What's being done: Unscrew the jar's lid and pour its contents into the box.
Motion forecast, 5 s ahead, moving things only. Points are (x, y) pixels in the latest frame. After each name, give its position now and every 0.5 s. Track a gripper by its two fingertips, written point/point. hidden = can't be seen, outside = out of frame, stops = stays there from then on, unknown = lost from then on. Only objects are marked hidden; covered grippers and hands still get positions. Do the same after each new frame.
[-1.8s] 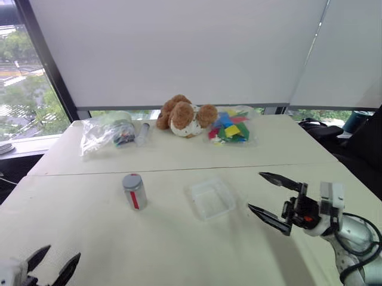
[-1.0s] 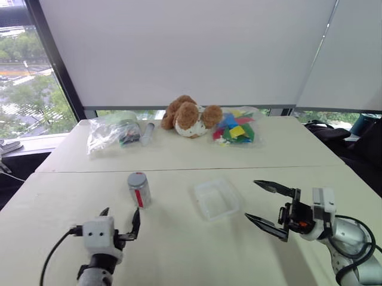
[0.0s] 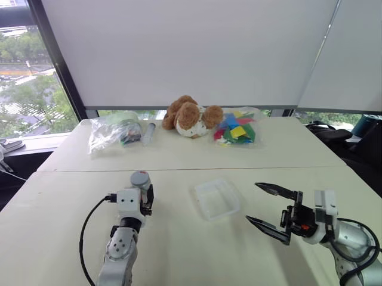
silver jar with red stripe: (142, 190) (152, 191) (185, 199) (198, 205) (200, 208) (207, 219) (197, 195) (198, 195) (196, 198) (194, 200) (193, 200)
round gray lid: (140, 178) (150, 176) (185, 184) (198, 189) (200, 192) (208, 201) (196, 178) (197, 178) (195, 181) (194, 184) (193, 184)
left gripper: (131, 185)/(152, 184) (151, 182)/(162, 193) (188, 188)/(195, 206) (201, 192)/(206, 213) (203, 195)/(209, 216) (210, 204)/(214, 232) (199, 184)/(207, 203) (200, 184)/(208, 202) (198, 186)/(206, 205) (197, 188)/(203, 207) (196, 188)/(203, 206)
right gripper: (254, 184)/(245, 216) (249, 182)/(240, 212) (211, 168)/(201, 195) (194, 174)/(184, 200) (192, 180)/(186, 200) (190, 192)/(202, 220) (195, 151)/(195, 185) (186, 156)/(181, 185) (186, 161)/(181, 190) (192, 164)/(189, 194) (184, 166)/(178, 194)

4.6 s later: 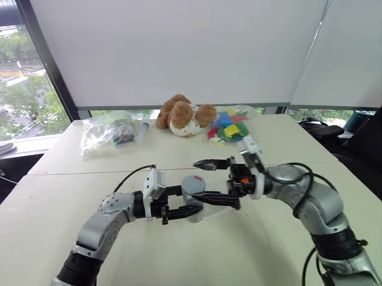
round gray lid: (193, 185) (193, 184) (195, 184) (194, 184) (195, 185) (195, 184) (195, 185) (195, 186) (195, 186) (194, 185) (235, 153)
right gripper: (193, 165)/(190, 195) (182, 166)/(175, 194) (187, 169)/(184, 196) (192, 168)/(189, 196) (183, 168)/(177, 195) (183, 168)/(178, 194) (193, 173)/(192, 199) (189, 172)/(187, 199) (184, 170)/(182, 198) (182, 175)/(181, 194) (227, 148)/(224, 158)

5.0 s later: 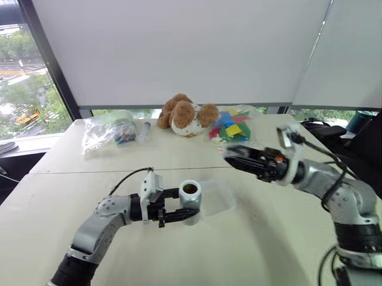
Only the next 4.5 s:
silver jar with red stripe: (190, 203) (180, 177) (182, 170) (191, 152) (186, 149) (176, 143) (146, 153) (91, 186) (79, 196) (76, 197)
round gray lid: (235, 153) (275, 192) (275, 200) (275, 200) (275, 200) (275, 200) (275, 200) hidden hidden hidden
left gripper: (194, 192)/(199, 210) (182, 169)/(188, 184) (186, 163)/(190, 176) (192, 142)/(197, 153) (189, 139)/(190, 150) (177, 131)/(183, 145) (142, 143)/(156, 153) (82, 180)/(101, 180) (68, 194)/(90, 192) (59, 209)/(89, 204)
right gripper: (227, 148)/(224, 158) (275, 182)/(264, 190) (289, 178)/(273, 194) (273, 189)/(261, 216) (270, 187)/(257, 212) (265, 185)/(252, 210) (251, 180)/(240, 209) (228, 175)/(219, 207) (228, 176)/(220, 209) (234, 180)/(226, 212)

